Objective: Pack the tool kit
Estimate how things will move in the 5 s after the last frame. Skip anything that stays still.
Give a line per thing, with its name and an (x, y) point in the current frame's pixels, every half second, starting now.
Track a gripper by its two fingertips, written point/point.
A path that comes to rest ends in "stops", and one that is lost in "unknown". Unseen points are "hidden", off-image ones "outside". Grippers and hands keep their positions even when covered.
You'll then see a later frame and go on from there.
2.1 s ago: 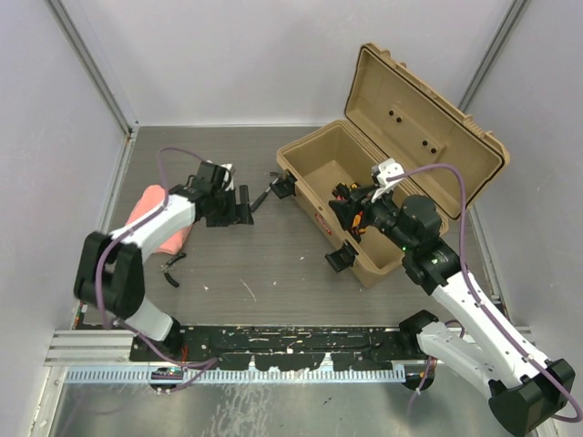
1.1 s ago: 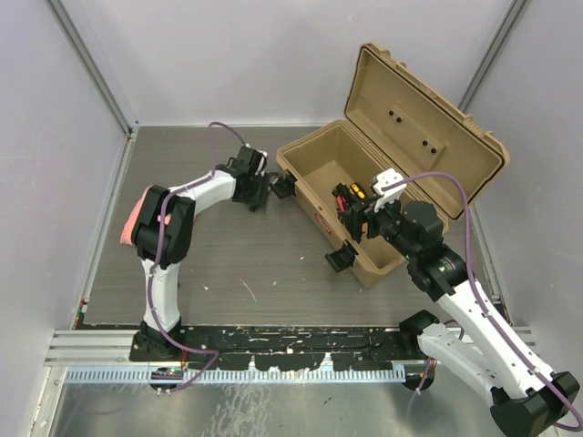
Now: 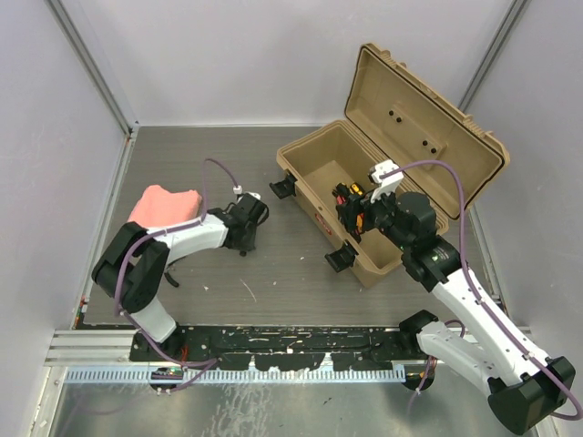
small black-handled hammer: (247, 231) (246, 233) (245, 233) (247, 235) (239, 247) (240, 240) (242, 235) stops
robot's left gripper: (242, 246)/(245, 246) (233, 247)/(247, 249) (244, 251)/(250, 252) (250, 251)/(251, 251) (236, 263)/(237, 263) (239, 248)/(241, 248) (243, 251)/(244, 251) (247, 253)/(248, 253) (248, 253)/(249, 253) (242, 250)/(243, 250) (238, 250)/(240, 250)
robot's right gripper: (338, 205)/(361, 195) (339, 204)/(362, 195) (339, 203)/(363, 195) (338, 203)/(363, 195) (322, 199)/(340, 193) (300, 212)/(313, 207) (259, 234)/(270, 226) (246, 224)/(257, 219) (242, 219)/(250, 216) (234, 217)/(244, 215) (234, 220)/(235, 220)

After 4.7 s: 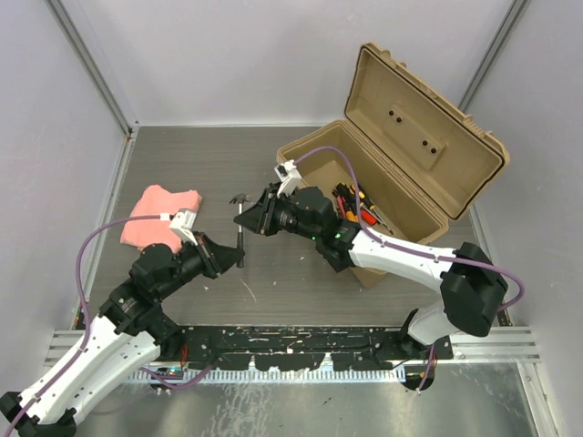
small black-handled hammer: (240, 230) (246, 233) (262, 225) (298, 207) hidden hidden hidden hidden hidden hidden (346, 198)
robot's left gripper: (240, 250)/(241, 250) (236, 249)/(244, 251) (199, 245)/(224, 248) (194, 248)/(226, 250) (182, 247)/(212, 238) (162, 247)/(194, 240) (164, 251)/(196, 245) stops
robot's right gripper: (236, 219)/(239, 218) (237, 223)/(239, 222) (254, 218)/(256, 217) (295, 193)/(297, 192) (333, 183)/(335, 182) (354, 185)/(356, 184) (357, 191)/(359, 190) (355, 193)/(357, 192) (353, 187)/(356, 186) (350, 186)/(359, 182) (345, 172)/(361, 167)

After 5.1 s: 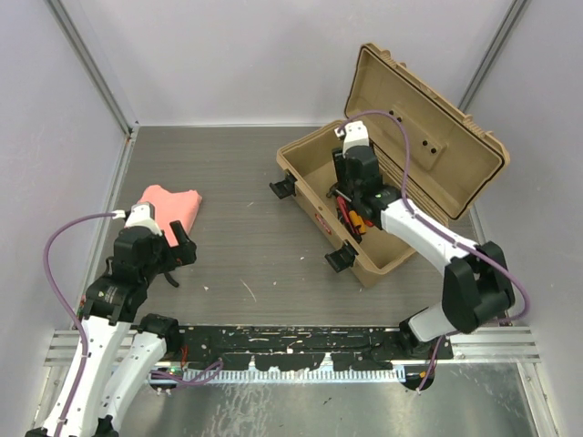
black-handled pliers: (173, 269) (173, 269) (173, 269) (173, 269) (173, 269) (175, 266) (184, 267) (186, 245) (212, 239) (240, 240) (261, 237)
robot's left gripper: (161, 253)/(193, 244) (166, 262)/(195, 244) (157, 276)/(181, 251) (162, 282)/(179, 264) (168, 287)/(179, 277) (172, 282)/(178, 277) (182, 281)/(183, 280) (189, 259)/(190, 258) (224, 247)/(225, 246) (247, 253)/(248, 253) (249, 253)/(250, 253)
robot's right gripper: (345, 165)/(363, 161) (339, 168)/(358, 166) (338, 176)/(357, 173) (331, 188)/(350, 184) (332, 190)/(351, 186) (332, 194)/(351, 191) (331, 191)/(350, 188) (320, 196)/(334, 193) (301, 200)/(313, 199) (273, 218)/(285, 214) (261, 236)/(270, 232)

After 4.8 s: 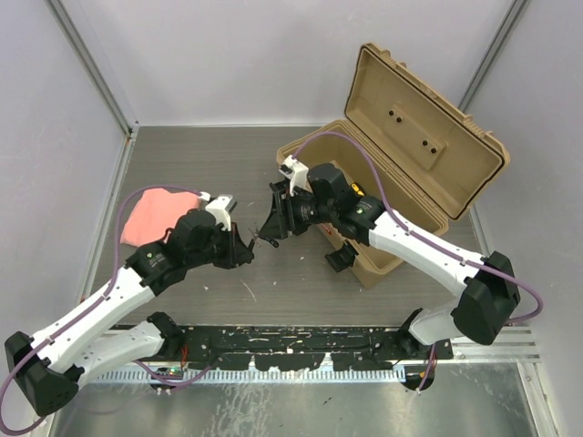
black-handled pliers: (260, 240) (264, 231) (269, 221) (272, 215) hidden hidden hidden (344, 199) stops
robot's left gripper: (250, 254)/(251, 254) (246, 251)/(247, 252) (238, 250)/(256, 253) (222, 242)/(250, 246) (219, 244)/(249, 246) (217, 244)/(247, 245) (214, 247)/(244, 247) (213, 249)/(244, 249) (219, 250)/(248, 251) (223, 251)/(252, 251) (225, 252)/(254, 253)
robot's right gripper: (261, 233)/(273, 227) (261, 239)/(264, 237) (264, 234)/(267, 233) (300, 199)/(305, 197) (372, 183)/(377, 184) (360, 197)/(364, 196) (355, 199)/(360, 198) (348, 188)/(364, 184) (349, 165)/(367, 162) (385, 94)/(414, 91) (430, 81)/(464, 80)

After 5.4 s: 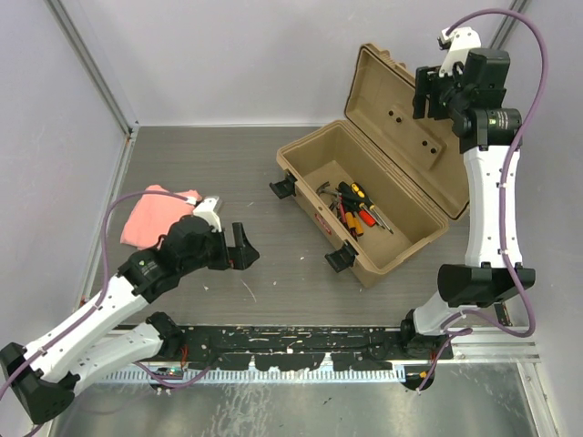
tan toolbox with hinged lid: (390, 169) (379, 176) (366, 190) (361, 199) (355, 203) (353, 203) (351, 203) (336, 212) (322, 221) (313, 226) (310, 228)
robot's left gripper: (229, 252)/(258, 253) (234, 253)/(262, 254) (235, 252)/(262, 252) (235, 252)/(262, 252) (234, 253)/(261, 253) (232, 254)/(259, 255) (230, 254)/(258, 255) (222, 255)/(251, 250) (216, 251)/(233, 235) (226, 237)/(233, 220) (234, 234)/(239, 218)
robot's right gripper: (412, 102)/(442, 97) (389, 121)/(408, 115) (351, 158)/(367, 151) (340, 183)/(356, 175) (340, 175)/(365, 166) (341, 179)/(364, 169) (340, 179)/(348, 175) (325, 191)/(332, 186) (309, 200)/(316, 194) (298, 209)/(304, 203) (295, 210)/(301, 204)

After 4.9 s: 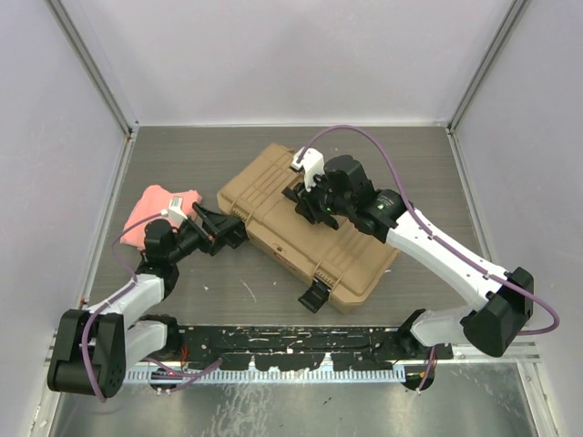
robot's left gripper: (233, 234)/(239, 218) (236, 231)/(241, 219) (236, 230)/(240, 220) (239, 232)/(242, 222) (240, 229)/(241, 220) (238, 229)/(239, 219) (233, 225)/(235, 216) stops

